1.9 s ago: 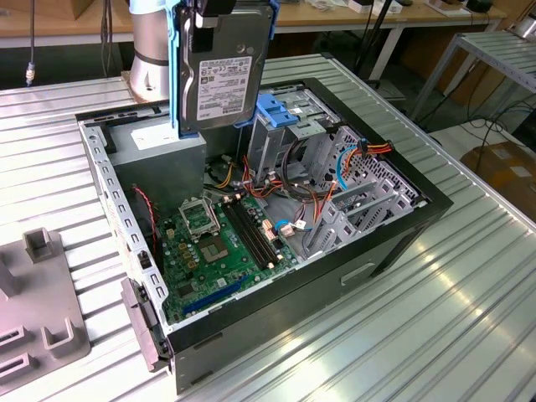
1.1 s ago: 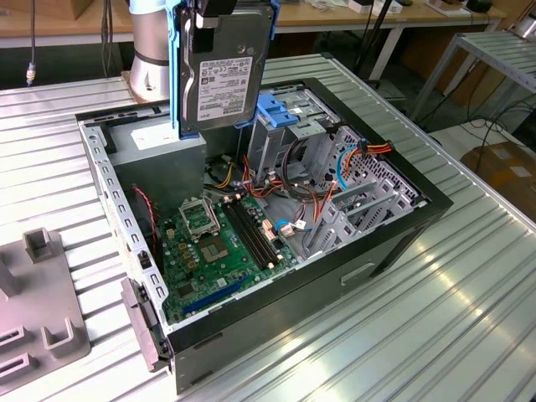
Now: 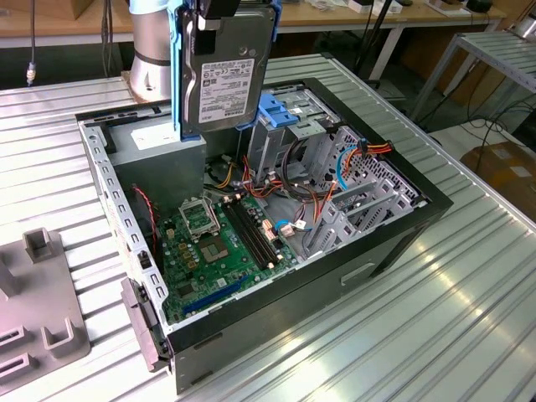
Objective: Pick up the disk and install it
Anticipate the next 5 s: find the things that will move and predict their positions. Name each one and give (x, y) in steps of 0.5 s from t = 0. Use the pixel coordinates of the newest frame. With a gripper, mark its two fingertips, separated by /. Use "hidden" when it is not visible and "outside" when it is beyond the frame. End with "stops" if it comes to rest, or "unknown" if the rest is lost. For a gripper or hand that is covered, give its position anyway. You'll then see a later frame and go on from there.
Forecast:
hard disk in blue caddy: (224, 71) (226, 73) (228, 75) (231, 78) (235, 81) (240, 85) (245, 89) (247, 91) (247, 92) (248, 93) (253, 97)
gripper: (196, 41)/(207, 54) (197, 43)/(209, 56) (200, 46)/(211, 59) (203, 49)/(215, 63) (208, 52)/(220, 66) (212, 55)/(224, 69) (217, 59)/(230, 73) (221, 62)/(233, 77) stops

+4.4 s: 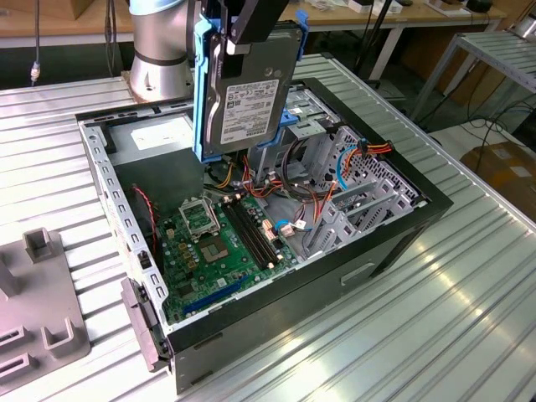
hard disk in blue caddy: (247, 92) (252, 96) (257, 100) (267, 104) (297, 102) (319, 113) (336, 123) (350, 132) (360, 135) (370, 135) (380, 134)
gripper: (221, 63)/(234, 77) (221, 63)/(234, 77) (225, 69)/(238, 84) (240, 76)/(253, 90) (276, 75)/(290, 89) (309, 87)/(323, 101) (322, 96)/(338, 111) (341, 106)/(357, 120) (353, 110)/(369, 124) (365, 110)/(382, 125) (377, 109)/(393, 123)

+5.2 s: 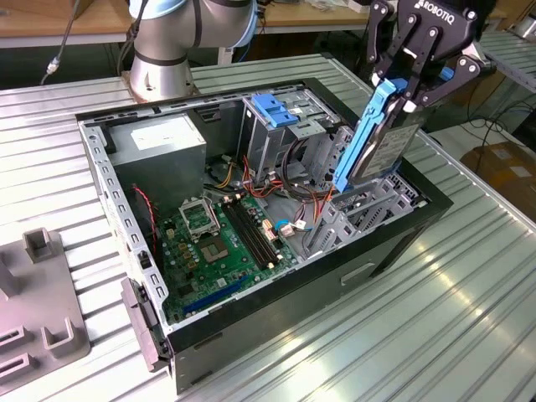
hard disk in blue caddy: (384, 134) (386, 138) (387, 142) (387, 145) (385, 150) (385, 154) stops
gripper: (379, 109)/(395, 123) (383, 113)/(399, 127) (384, 118)/(400, 132) (383, 119)/(399, 134) (381, 126)/(396, 140) (380, 131)/(395, 145) stops

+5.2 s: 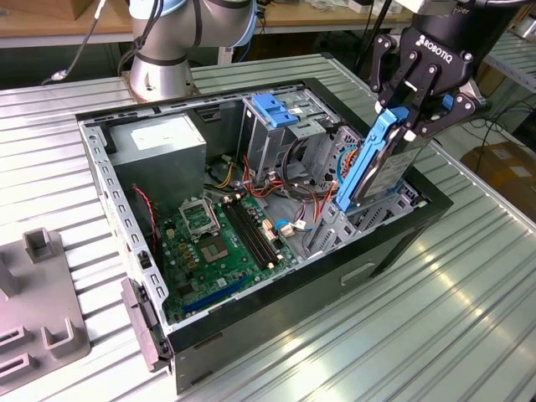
hard disk in blue caddy: (385, 157) (384, 155) (383, 154) (382, 155) (381, 156) (380, 157) (379, 158) (378, 159) (378, 160) (377, 162) (376, 164)
gripper: (382, 134)/(397, 149) (382, 133)/(397, 148) (377, 129)/(393, 143) (378, 132)/(393, 145) (377, 133)/(392, 147) (375, 138)/(390, 152) (374, 138)/(389, 152) (374, 139)/(389, 153) stops

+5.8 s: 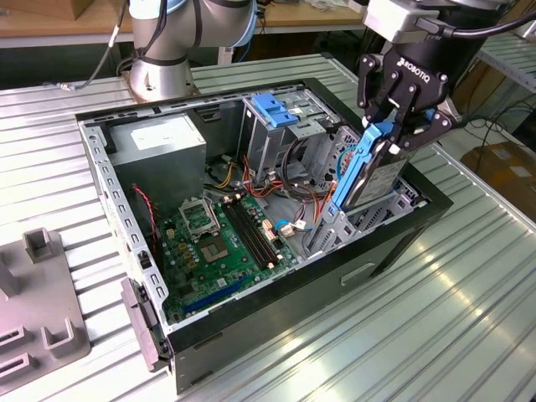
hard disk in blue caddy: (374, 168) (373, 169) (372, 170) (372, 171) (371, 172) (370, 174) (368, 175) (367, 177) (367, 179) stops
gripper: (369, 147)/(384, 161) (369, 149)/(383, 162) (368, 150)/(382, 163) (367, 151)/(382, 164) (367, 152)/(381, 165) (366, 154)/(380, 167) (365, 156)/(378, 169) (364, 157)/(377, 171) (363, 159)/(376, 173) stops

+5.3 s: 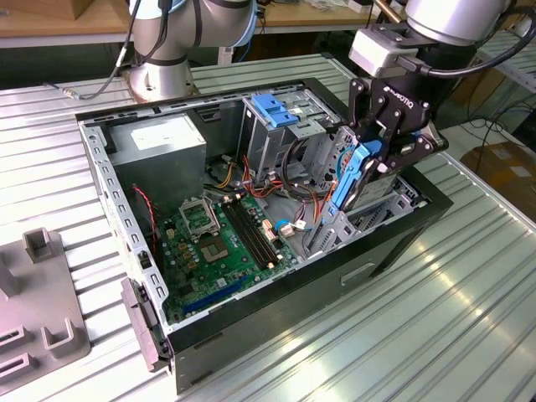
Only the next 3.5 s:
hard disk in blue caddy: (364, 183) (363, 185) (362, 187) (360, 190) (358, 193) (356, 195) (355, 198) (353, 201)
gripper: (360, 164)/(373, 178) (359, 166)/(372, 180) (357, 169)/(370, 182) (356, 171)/(369, 185) (354, 174)/(367, 188) (352, 178)/(365, 191) (350, 182)/(362, 195) (349, 184)/(360, 198)

